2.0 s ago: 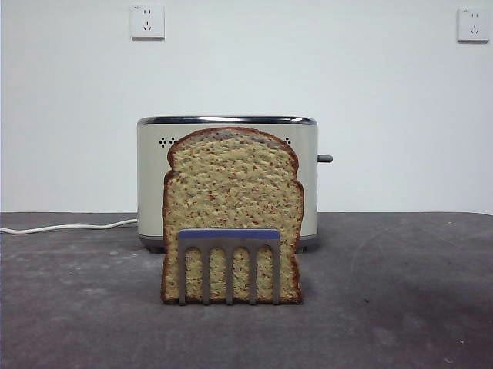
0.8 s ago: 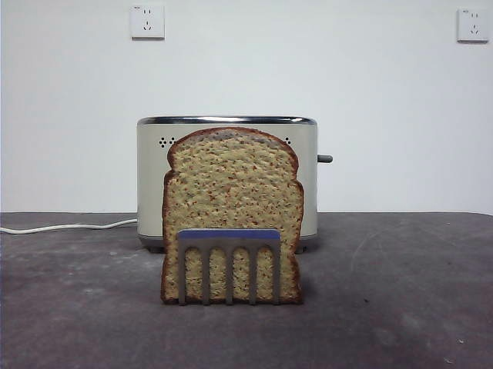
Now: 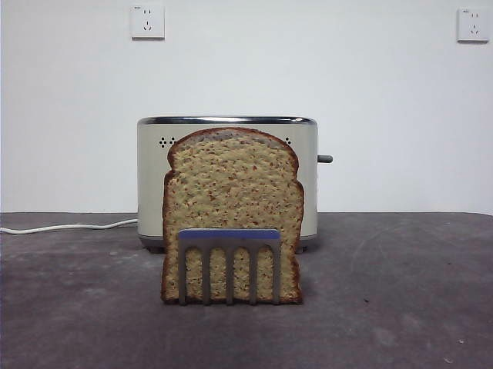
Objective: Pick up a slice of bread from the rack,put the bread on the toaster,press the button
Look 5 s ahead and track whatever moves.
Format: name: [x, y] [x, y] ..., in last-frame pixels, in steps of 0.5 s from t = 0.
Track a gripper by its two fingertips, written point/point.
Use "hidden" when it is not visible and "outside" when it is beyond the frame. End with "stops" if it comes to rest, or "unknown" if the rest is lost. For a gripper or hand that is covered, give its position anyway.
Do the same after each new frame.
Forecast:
slice of bread: [232, 217] [232, 217] [232, 217] [232, 217] [232, 216] [236, 209] [245, 51] [209, 23] [217, 66] [222, 97] [221, 131]
left gripper: outside outside outside [225, 137]/[227, 128] [237, 152]/[236, 147] [239, 144]/[237, 141] outside outside [223, 49]/[223, 48] [225, 54]/[224, 53] [230, 52]/[229, 51]

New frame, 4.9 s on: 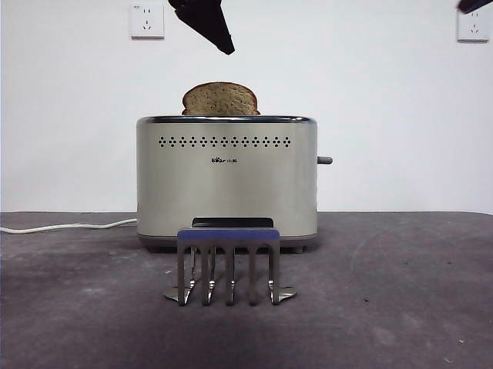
slice of bread: [221, 131] [221, 131] [221, 131] [222, 139] [222, 160] [222, 160] [221, 155] [219, 133] [218, 129] stops
gray toaster lever: [326, 160] [326, 160] [326, 160] [326, 168] [325, 192] [325, 192] [325, 187] [325, 163] [325, 158] stops
right gripper: [461, 10]/[459, 7] [376, 76]/[376, 74] [334, 125]/[334, 123] [323, 156]/[323, 154] [321, 185]/[321, 183] [321, 185]/[321, 183] [328, 158]/[328, 156] [364, 27]/[364, 25] outside outside outside

